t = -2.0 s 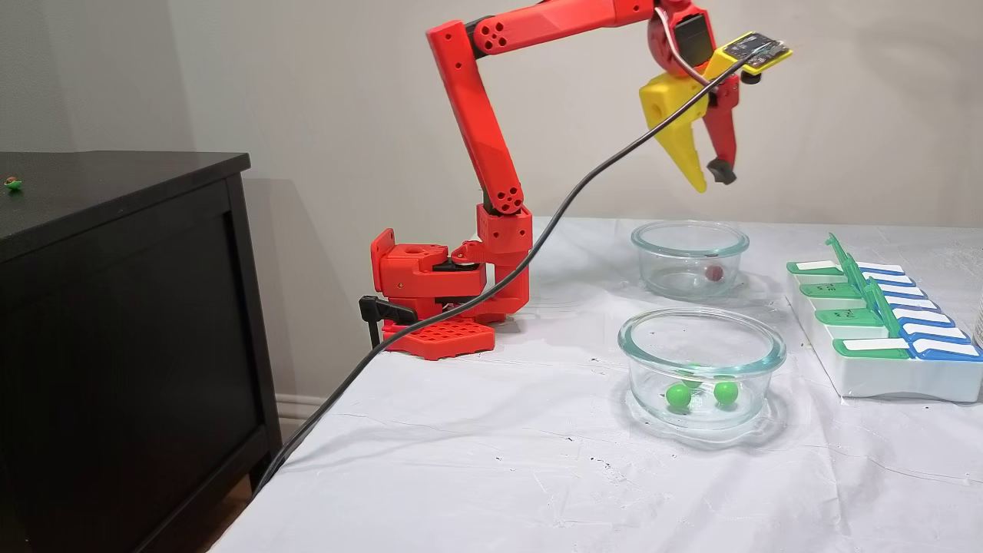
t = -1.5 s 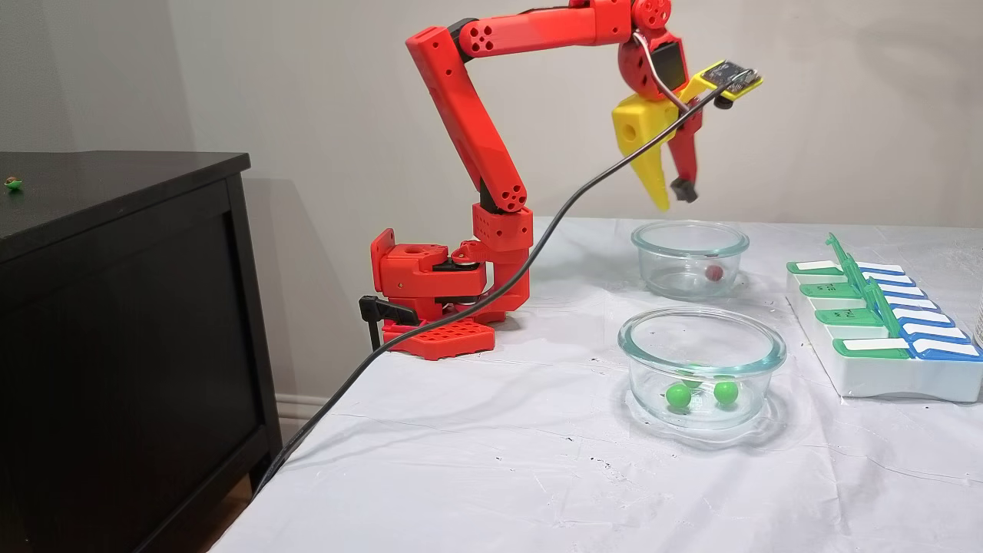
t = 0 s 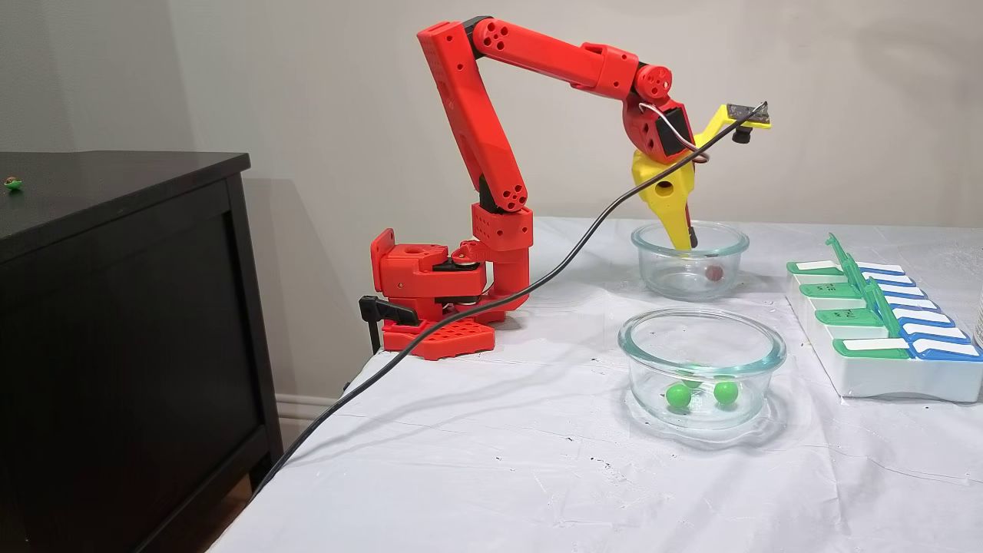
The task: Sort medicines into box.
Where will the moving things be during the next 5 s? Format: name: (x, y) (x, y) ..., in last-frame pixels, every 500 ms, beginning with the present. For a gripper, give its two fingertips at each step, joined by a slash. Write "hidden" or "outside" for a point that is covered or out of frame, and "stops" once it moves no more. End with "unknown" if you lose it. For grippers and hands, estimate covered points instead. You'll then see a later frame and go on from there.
red ball: (714, 272) (714, 272) (714, 272) (714, 272) (715, 272) (713, 262) (703, 225) (773, 205) (781, 233) (796, 265) (815, 306)
yellow and red gripper: (685, 253)/(693, 246) (693, 265)/(700, 256) (700, 276)/(707, 267) (708, 281)/(713, 271) (716, 284)/(720, 273) (714, 273)/(717, 264) (699, 239)/(708, 229) (764, 218)/(784, 208) (771, 245)/(795, 235) (785, 277)/(809, 267) (803, 318)/(829, 310)

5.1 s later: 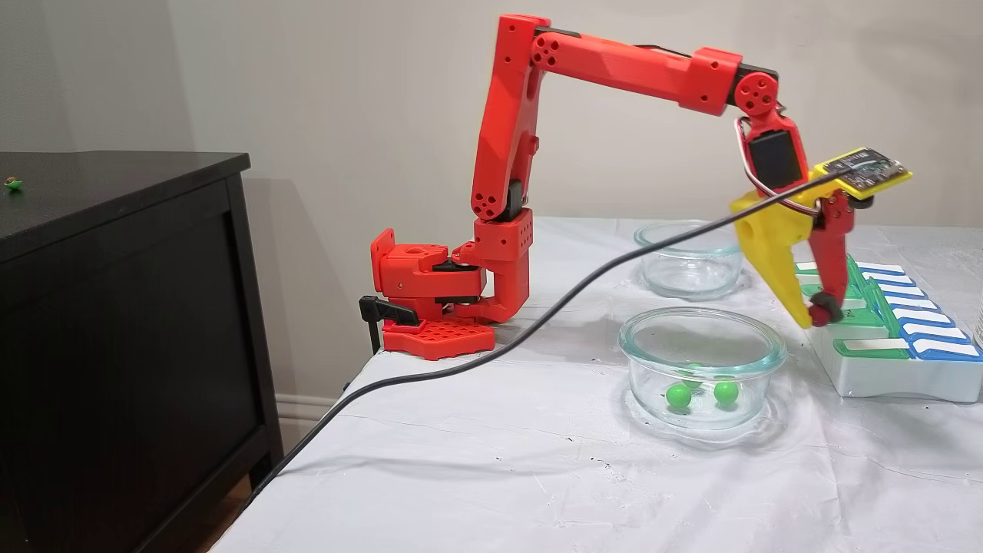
red ball: (819, 315) (840, 324) (843, 326) hidden hidden hidden hidden hidden hidden hidden hidden
yellow and red gripper: (806, 327)/(833, 320) (828, 336)/(856, 329) (824, 335)/(859, 322) (780, 315)/(819, 300) (698, 276)/(715, 274) (665, 279)/(678, 277) (645, 291)/(658, 288) (647, 332)/(662, 331) (658, 343)/(693, 344) (659, 353)/(705, 354) (667, 364)/(711, 362)

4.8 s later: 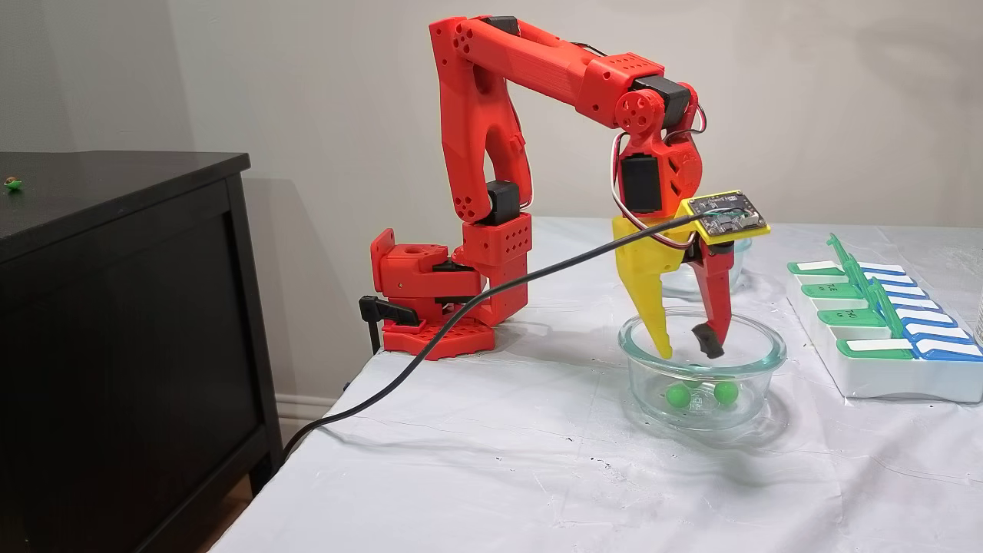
green ball: (693, 378) (693, 378) (691, 378) (689, 378) (687, 373) (694, 340) (715, 288) (741, 254) (767, 220) (766, 220) (769, 233)
yellow and red gripper: (668, 358)/(714, 358) (665, 373)/(705, 367) (667, 379)/(703, 371) (669, 384)/(701, 374) (671, 381)/(701, 373) (680, 347)/(709, 342) (701, 296)/(729, 289) (728, 264)/(755, 254) (755, 232)/(781, 219) (754, 231)/(779, 218) (756, 243)/(781, 231)

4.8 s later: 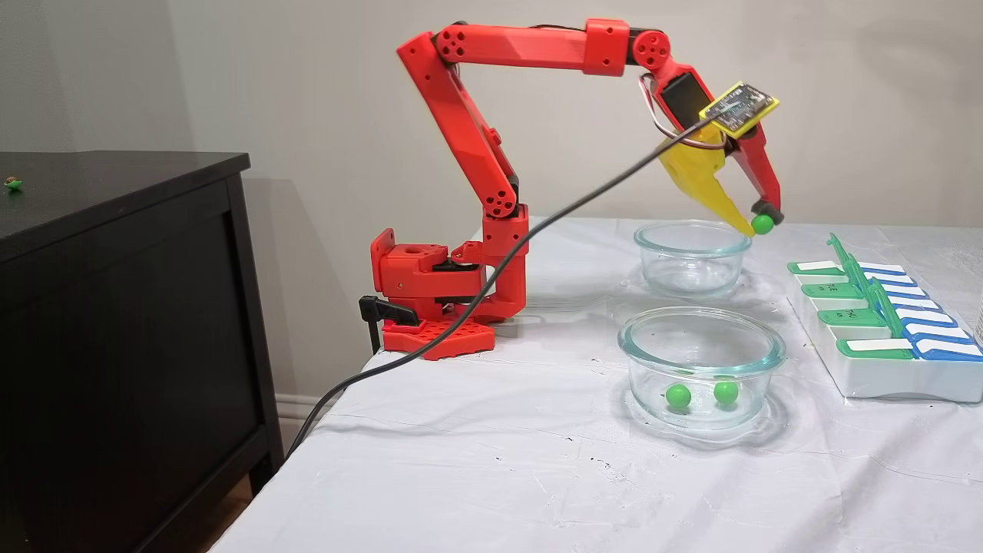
green ball: (762, 224) (779, 245) (796, 266) (802, 265) (802, 263) (818, 274) (821, 276) hidden hidden hidden hidden
yellow and red gripper: (750, 235)/(774, 223) (766, 256)/(791, 243) (783, 276)/(808, 264) (790, 276)/(814, 264) (791, 273)/(816, 261) (806, 284)/(831, 273) (809, 286)/(834, 275) (802, 270)/(827, 258) (793, 254)/(819, 242) (789, 256)/(814, 247) (784, 258)/(809, 252)

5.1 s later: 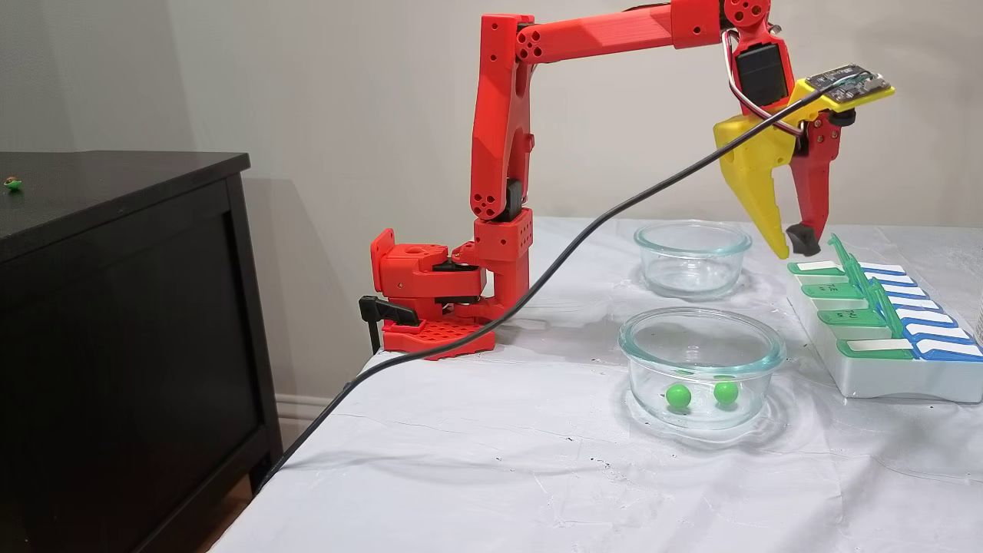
green ball: (677, 396) (677, 396) (677, 396) (677, 396) (677, 396) (679, 396) (682, 396) (690, 395) (697, 397) (689, 394) (653, 382)
yellow and red gripper: (783, 258)/(808, 253) (734, 275)/(748, 273) (693, 313)/(707, 313) (662, 327)/(691, 323) (661, 356)/(687, 350) (664, 376)/(690, 366) (665, 395)/(692, 381) (674, 403)/(706, 392) (685, 405)/(716, 395) (690, 409)/(715, 399) (697, 416)/(716, 403)

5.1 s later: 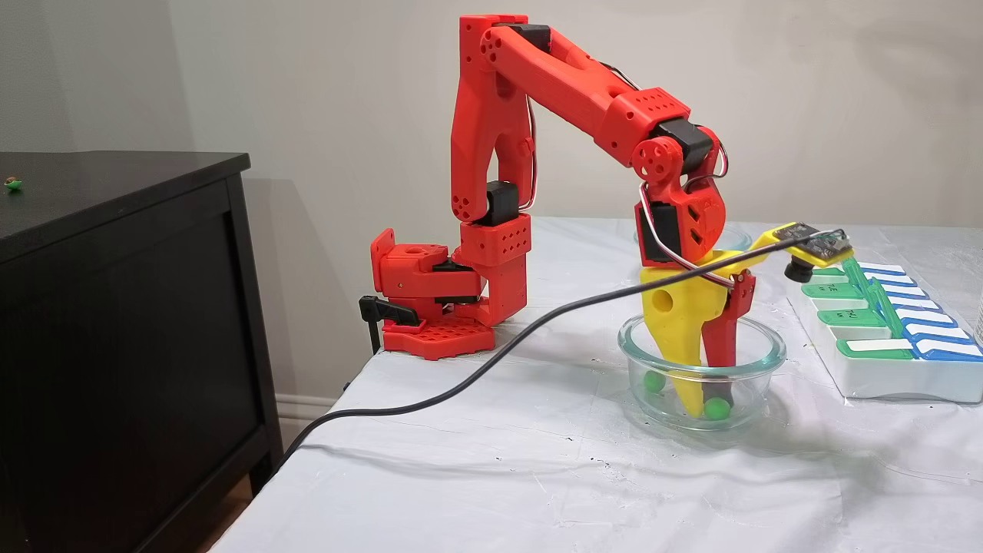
green ball: (653, 381) (654, 380) (653, 377) (653, 377) (653, 378) (669, 357) (735, 265) (772, 248) (786, 257) (796, 267) (805, 275)
yellow and red gripper: (694, 416)/(717, 406) (672, 398)/(704, 382) (653, 386)/(679, 371) (644, 384)/(663, 373) (644, 388)/(662, 376) (659, 369)/(682, 363) (726, 279)/(749, 268) (764, 262)/(785, 248) (778, 271)/(800, 257) (789, 281)/(810, 267) (797, 289)/(819, 275)

